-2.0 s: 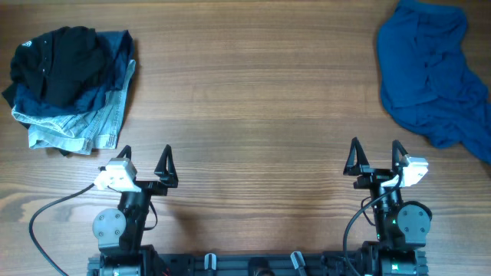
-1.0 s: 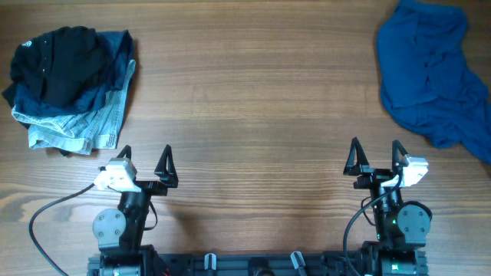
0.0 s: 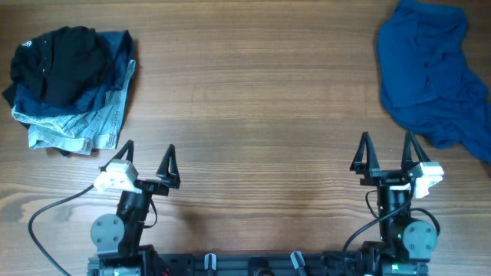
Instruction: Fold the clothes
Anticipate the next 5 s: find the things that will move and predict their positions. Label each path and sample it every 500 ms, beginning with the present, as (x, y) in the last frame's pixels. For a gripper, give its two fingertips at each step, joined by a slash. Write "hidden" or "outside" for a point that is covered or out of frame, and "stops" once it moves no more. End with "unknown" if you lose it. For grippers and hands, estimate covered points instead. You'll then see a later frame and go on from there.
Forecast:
blue shirt: (436, 79) (436, 79) (436, 79) (436, 79) (436, 79) (438, 78) (382, 94) (339, 104) (324, 107) stops
robot's left gripper: (134, 141)/(171, 145) (136, 105)/(174, 112) (162, 81)/(194, 78) (176, 90)/(208, 88) (178, 92)/(210, 90) (178, 92)/(210, 90) (164, 78)/(198, 77) (149, 89)/(184, 85) (151, 92)/(184, 85) (190, 111)/(217, 107) (206, 114)/(221, 114)
robot's right gripper: (366, 133)/(406, 132) (378, 74)/(426, 72) (363, 53)/(399, 60) (386, 64)/(417, 80) (382, 88)/(398, 98) (389, 84)/(389, 84) (280, 59)/(280, 59) (192, 63)/(211, 59) (266, 111)/(304, 110) (315, 142)/(353, 157) (315, 149)/(352, 163)

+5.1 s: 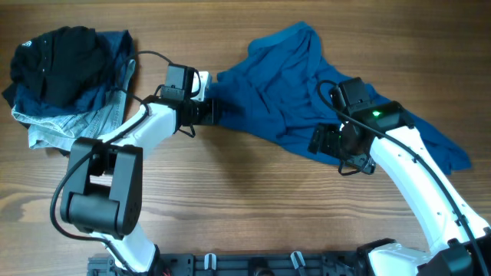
blue shirt: (324, 107) (324, 107) (308, 100) (294, 103) (291, 102) (291, 96) (295, 96) (265, 105) (263, 103) (253, 111) (249, 124)
robot's left gripper: (206, 113)/(221, 113) (226, 118)/(226, 118) (195, 67)/(195, 67) (186, 67)/(186, 67) (186, 69)/(186, 69) (186, 68)/(186, 68) (167, 42)/(167, 42) (149, 44)/(149, 44) (147, 41)/(147, 41) (151, 46)/(151, 46) (170, 64)/(170, 64)
robot's right gripper: (315, 148)/(352, 163) (315, 148)/(352, 162) (315, 143)/(347, 155) (316, 149)/(330, 154) (321, 158)/(321, 158) (386, 89)/(387, 89) (412, 85)/(412, 85) (399, 78)/(400, 78) (398, 64)/(398, 64) (379, 89)/(379, 89) (309, 113)/(309, 113)

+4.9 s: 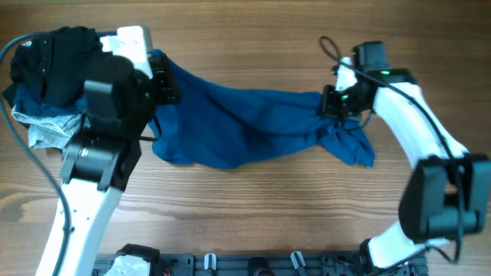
blue shirt: (247, 123) (258, 128) (258, 129) (258, 129) (258, 129) (258, 122) (268, 102) (282, 126) (288, 134) (280, 48) (292, 33)
robot's left gripper: (164, 58)/(164, 58) (178, 71)/(179, 71) (178, 70)/(179, 70) (178, 71)/(179, 71) (178, 72)/(179, 72) (175, 60)/(175, 60) (134, 36)/(134, 36) (54, 116)/(54, 116) (79, 33)/(79, 33) outside outside
robot's right gripper: (317, 112)/(317, 112) (298, 72)/(303, 72) (304, 71)/(322, 74) (312, 81)/(325, 88) (311, 84)/(315, 86) (330, 61)/(331, 61) (429, 32)/(430, 32) outside outside outside outside

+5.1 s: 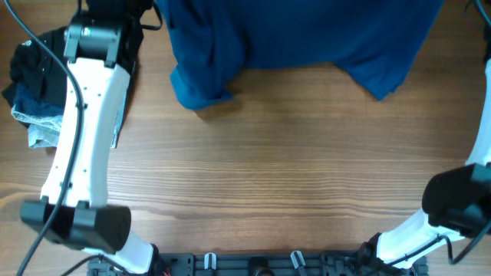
blue shirt: (293, 31) (291, 48) (289, 67) (288, 84) (289, 96) (291, 103) (293, 106) stops
robot's left gripper: outside outside (200, 76)/(200, 76) (223, 113)/(223, 113) (239, 173)/(239, 173) (239, 179)/(240, 179) (224, 178)/(256, 179) (227, 170)/(265, 170) (236, 84)/(272, 80) (189, 45)/(222, 34) (188, 60)/(221, 47)
robot's right gripper: outside (436, 6)/(436, 6) (429, 80)/(430, 81) (434, 98)/(435, 99) (424, 120)/(425, 120) (399, 152)/(400, 152) (392, 165)/(395, 168) (391, 141)/(411, 161) (417, 47)/(452, 65) (374, 42)/(400, 52) (380, 73)/(394, 80)

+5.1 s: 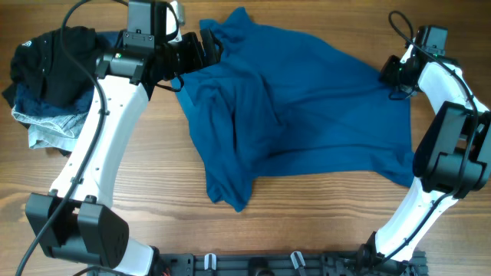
robot's right gripper: (386, 80)/(387, 80) (370, 103)/(370, 103) (372, 59)/(392, 70) (363, 80)/(382, 90) (359, 81)/(359, 81) (375, 36)/(375, 36) (389, 21)/(389, 22) (352, 86)/(352, 86) (342, 76)/(358, 80) (372, 60)/(387, 68) (358, 65)/(375, 78)

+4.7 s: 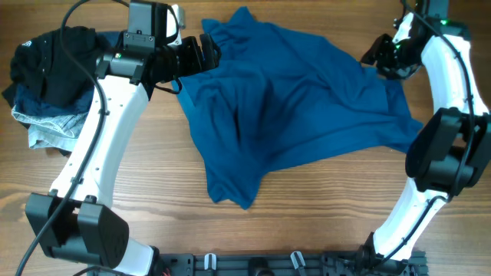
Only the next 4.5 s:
robot's left gripper: (184, 63)/(219, 52) (184, 65)/(219, 54) (184, 67)/(219, 56) (184, 67)/(219, 57) (184, 67)/(219, 57) (184, 67)/(219, 57) (184, 68)/(218, 57) (184, 71)/(217, 61) (184, 72)/(219, 61) (174, 82)/(207, 69)
robot's right gripper: (360, 61)/(375, 71) (360, 66)/(377, 80) (361, 67)/(376, 82) (372, 66)/(383, 80) (368, 72)/(368, 72) (381, 34)/(382, 34) outside/(420, 0) (408, 7)/(419, 14) (395, 20)/(425, 40) (410, 79)/(439, 107)

